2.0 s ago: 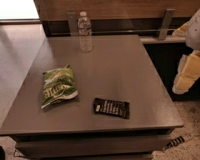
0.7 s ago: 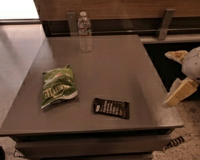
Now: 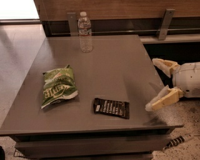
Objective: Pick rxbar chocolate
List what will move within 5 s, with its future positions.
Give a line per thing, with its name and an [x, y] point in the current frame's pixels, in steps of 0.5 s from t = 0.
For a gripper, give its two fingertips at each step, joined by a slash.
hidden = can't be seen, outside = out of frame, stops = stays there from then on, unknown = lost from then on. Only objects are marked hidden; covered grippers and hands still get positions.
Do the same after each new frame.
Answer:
black rxbar chocolate bar: [112, 108] [112, 108] [112, 108] [112, 108] [112, 108] [112, 108] [112, 108] [111, 109] [110, 109] [109, 110] [109, 112]
robot gripper: [153, 61]/[147, 108] [150, 61]/[143, 110] [144, 65]/[134, 114] [135, 71]/[122, 119] [127, 75]/[114, 123] [125, 80]/[112, 127] [123, 84]/[111, 130] [119, 90]/[110, 129] [113, 96]/[109, 128] [112, 100]/[109, 128] [111, 103]/[109, 128]

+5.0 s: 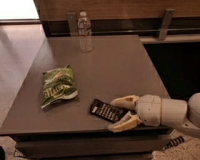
black rxbar chocolate bar: [109, 112] [109, 112] [109, 112] [109, 112] [109, 112] [109, 112] [109, 112] [108, 112] [107, 108] [106, 105] [106, 104]
robot gripper: [111, 103]/[109, 128] [111, 103]/[109, 128] [111, 103]/[109, 128] [112, 101]/[109, 128] [114, 95]/[109, 128] [123, 85]/[110, 131] [122, 84]/[108, 130] [120, 86]/[107, 128] [114, 92]/[105, 118] [110, 97]/[105, 111] [110, 96]/[106, 110]

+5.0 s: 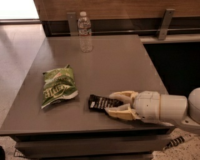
black rxbar chocolate bar: [106, 104] [116, 93] [127, 71] [132, 46] [126, 23] [120, 26] [114, 31] [110, 35] [106, 38] [106, 38] [110, 47]
robot gripper: [110, 96]/[106, 110] [120, 85]/[116, 98] [132, 63]/[127, 75] [139, 37]/[133, 48] [133, 14]/[127, 23] [128, 17]/[121, 25] [122, 23]/[115, 30] [118, 28]/[111, 34] [114, 32]/[107, 38] [114, 31]/[107, 37] [117, 31]/[104, 40]

